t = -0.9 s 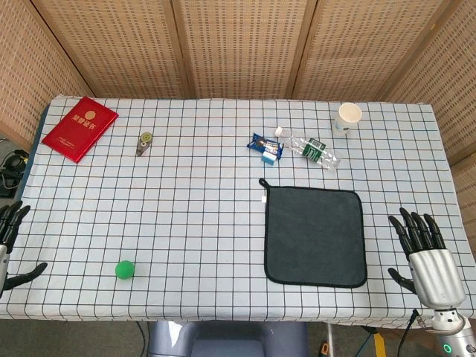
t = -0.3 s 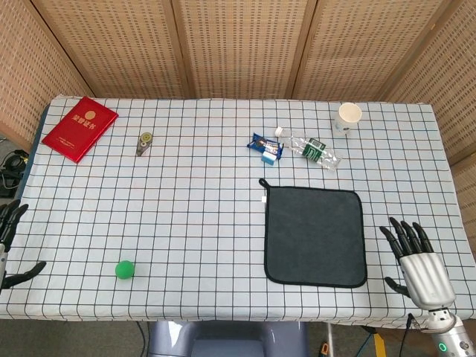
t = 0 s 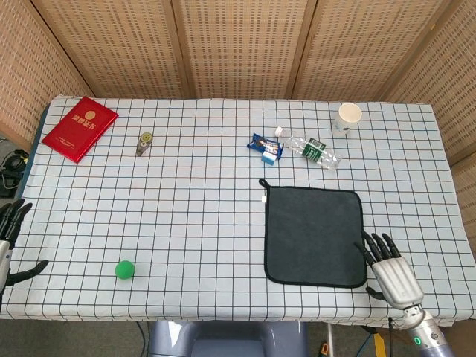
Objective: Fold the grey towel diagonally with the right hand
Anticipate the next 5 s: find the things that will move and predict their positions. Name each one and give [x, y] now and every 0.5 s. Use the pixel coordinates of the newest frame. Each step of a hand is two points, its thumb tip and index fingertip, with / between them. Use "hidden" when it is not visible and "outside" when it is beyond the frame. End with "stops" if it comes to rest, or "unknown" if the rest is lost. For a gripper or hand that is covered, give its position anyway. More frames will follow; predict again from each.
grey towel with yellow underside: [315, 236] [315, 236] [315, 236] [314, 235] [314, 235] [313, 235] [312, 233] [307, 228] [302, 223] [299, 219] [298, 218]
left robot hand: [48, 262]/[32, 204] [47, 260]/[31, 202] [48, 260]/[32, 202] [49, 260]/[32, 202] [49, 260]/[33, 202] [49, 260]/[33, 202] [49, 260]/[33, 202] [47, 257]/[31, 200] [45, 255]/[28, 198] [43, 253]/[24, 197] [43, 253]/[24, 196]
right robot hand: [367, 289]/[355, 242] [350, 294]/[335, 260] [352, 288]/[338, 257] [351, 279]/[340, 255] [351, 274]/[343, 255] [351, 271]/[344, 255] [340, 260]/[334, 247] [319, 235]/[314, 223] [298, 211]/[292, 200] [287, 200]/[281, 189] [284, 198]/[277, 187]

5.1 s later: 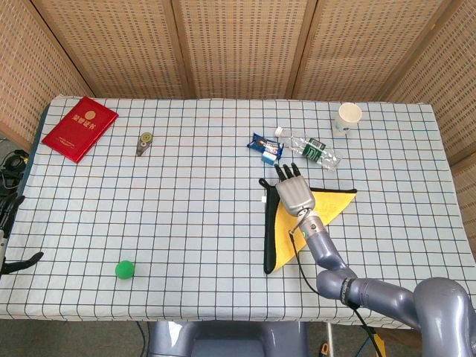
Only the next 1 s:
right robot hand: [283, 198]/[277, 187] [286, 209]/[270, 166] [316, 210]/[302, 162]

